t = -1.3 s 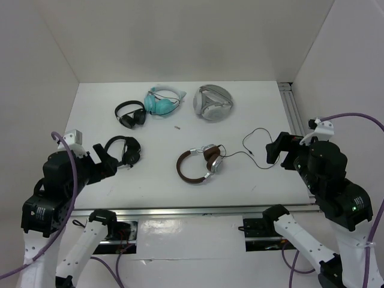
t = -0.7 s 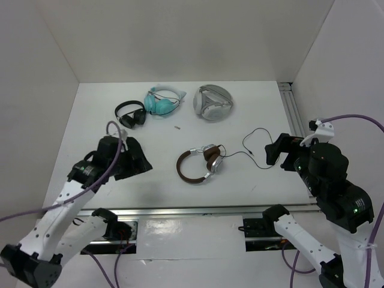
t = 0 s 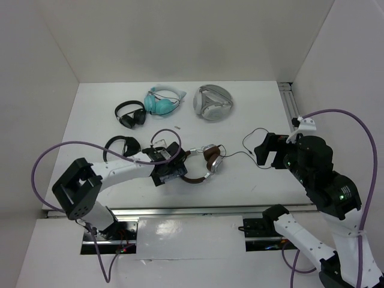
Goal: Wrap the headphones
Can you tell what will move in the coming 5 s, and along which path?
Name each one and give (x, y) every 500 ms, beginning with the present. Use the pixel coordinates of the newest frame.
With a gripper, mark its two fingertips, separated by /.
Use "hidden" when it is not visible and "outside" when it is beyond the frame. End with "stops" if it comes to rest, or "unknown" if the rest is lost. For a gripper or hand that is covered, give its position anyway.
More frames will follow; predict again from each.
brown and silver headphones with cable: (200, 163) (180, 147) (160, 131) (142, 116) (139, 116) (142, 120) (144, 125) (147, 141) (171, 168) (188, 193) (191, 210)
robot's left gripper: (164, 182)/(182, 174) (177, 176)/(182, 173) (164, 173)/(164, 173) (108, 124)/(108, 124) (104, 119)/(104, 119) (109, 122)/(109, 122) (113, 127)/(113, 127) (117, 142)/(117, 142) (142, 151)/(142, 151) (178, 177)/(178, 177) (182, 180)/(182, 180)
robot's right gripper: (256, 148)/(279, 149) (253, 152)/(276, 152) (246, 165)/(264, 155) (224, 150)/(238, 140) (206, 152)/(217, 141) (183, 163)/(192, 153) (188, 153)/(188, 153) (214, 135)/(214, 135) (210, 141)/(210, 141) (207, 162)/(207, 162) (206, 168)/(206, 168)

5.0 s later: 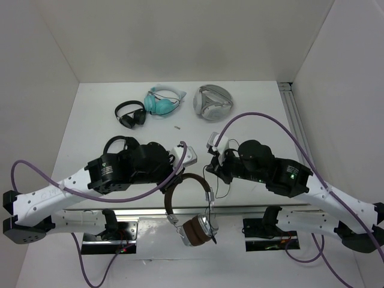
brown and silver headphones with cable: (191, 210) (186, 197) (181, 184) (171, 166) (154, 137) (143, 118) (146, 132) (154, 151) (170, 175) (179, 180) (177, 181)
robot's left gripper: (182, 180)/(182, 180) (173, 169)/(173, 169) (172, 161)/(172, 161) (143, 144)/(143, 144) (132, 130)/(132, 130) (112, 127)/(112, 127) (117, 141)/(117, 141) (122, 154)/(122, 154) (145, 166)/(145, 166) (154, 171)/(154, 171) (155, 172)/(155, 172)
robot's right gripper: (206, 168)/(206, 168) (199, 171)/(199, 171) (182, 181)/(183, 178) (178, 183)/(179, 181) (177, 194)/(177, 194) (166, 223)/(166, 223) (164, 221)/(164, 221) (175, 205)/(175, 205) (189, 170)/(189, 170) (205, 126)/(205, 126) (194, 127)/(194, 127)

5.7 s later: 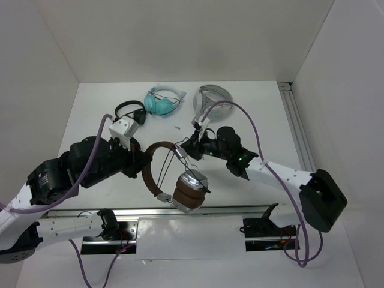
brown and silver headphones with cable: (175, 177) (168, 149) (163, 133) (161, 142) (175, 177) (182, 199) (185, 209) (187, 207) (184, 199) (184, 182) (188, 176)
robot's left gripper: (152, 157)/(152, 157) (140, 143)/(140, 143) (132, 135)/(132, 135) (127, 143)/(127, 143) (150, 164)/(150, 164) (166, 185)/(166, 185) (170, 189)/(170, 189) (171, 185)/(171, 185) (166, 177)/(166, 177) (159, 158)/(159, 158) (167, 162)/(167, 162)
robot's right gripper: (178, 147)/(179, 146) (175, 166)/(176, 166) (168, 194)/(168, 194) (165, 206)/(165, 206) (178, 199)/(178, 199) (192, 191)/(193, 190) (207, 176)/(209, 174) (203, 171)/(207, 165) (199, 169)/(209, 155) (199, 163)/(211, 148) (204, 153)/(214, 143)

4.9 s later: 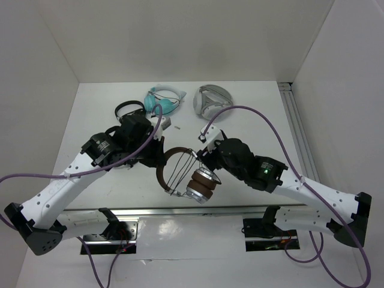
brown and silver headphones with cable: (187, 175) (193, 178) (199, 181) (196, 185) (188, 180) (179, 180) (186, 187) (194, 177) (191, 151) (177, 142) (173, 148)
robot's left gripper: (166, 162)/(166, 162) (175, 167)/(175, 167) (179, 169)/(179, 169) (175, 168)/(175, 168) (167, 163)/(167, 163) (156, 166)/(156, 166) (164, 171)/(164, 171) (173, 166)/(173, 166) (168, 147)/(168, 147) (154, 142)/(154, 142) (151, 151)/(151, 151)
robot's right gripper: (203, 154)/(214, 143) (211, 143)/(211, 143) (208, 143)/(208, 143) (207, 145)/(211, 140) (208, 144)/(216, 137) (218, 136)/(229, 130) (219, 117)/(232, 113) (219, 117)/(234, 113) (220, 112)/(237, 109) (213, 118)/(231, 113) (211, 121)/(229, 115)

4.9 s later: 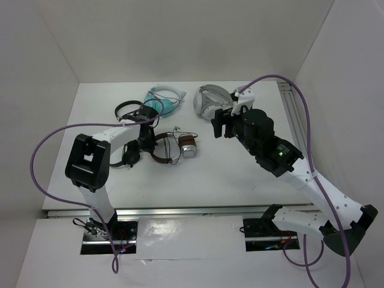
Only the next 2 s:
robot's left gripper: (151, 151)/(151, 151) (145, 150)/(154, 147) (138, 135)/(157, 128) (105, 148)/(126, 145) (87, 172)/(109, 170)
robot's right gripper: (212, 120)/(230, 114) (210, 123)/(228, 116) (207, 123)/(229, 116) (235, 129)/(257, 121) (268, 140)/(292, 134)

